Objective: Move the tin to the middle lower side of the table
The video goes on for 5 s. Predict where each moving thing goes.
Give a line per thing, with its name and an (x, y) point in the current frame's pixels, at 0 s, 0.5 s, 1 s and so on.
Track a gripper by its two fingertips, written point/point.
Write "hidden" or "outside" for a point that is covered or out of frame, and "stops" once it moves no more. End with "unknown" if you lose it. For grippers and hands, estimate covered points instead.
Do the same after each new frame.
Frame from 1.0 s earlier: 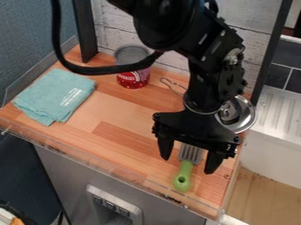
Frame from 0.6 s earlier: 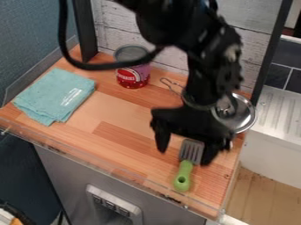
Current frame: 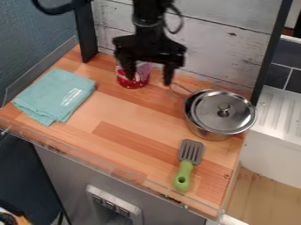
red and purple tin can: (133, 66) (133, 66) (133, 66) (135, 65) (133, 78) (132, 87) (132, 90) (132, 89) (132, 87) (130, 93) (128, 98)
black robot gripper: (130, 79)/(167, 85) (120, 55)/(148, 63) (120, 43)/(145, 52) (122, 49)/(145, 56) (112, 65)/(140, 74) (94, 89)/(125, 97) (88, 93)/(122, 100) (103, 75)/(135, 82) (121, 60)/(150, 67) (121, 72)/(150, 80) (120, 84)/(149, 93)

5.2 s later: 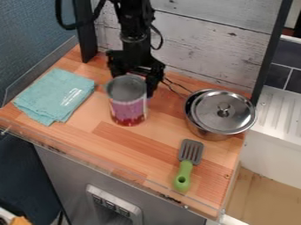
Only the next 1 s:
red and purple tin can: (127, 100) (124, 116) (122, 126)
black robot gripper: (120, 89)/(149, 98) (121, 98)/(150, 106) (121, 103)/(151, 111)

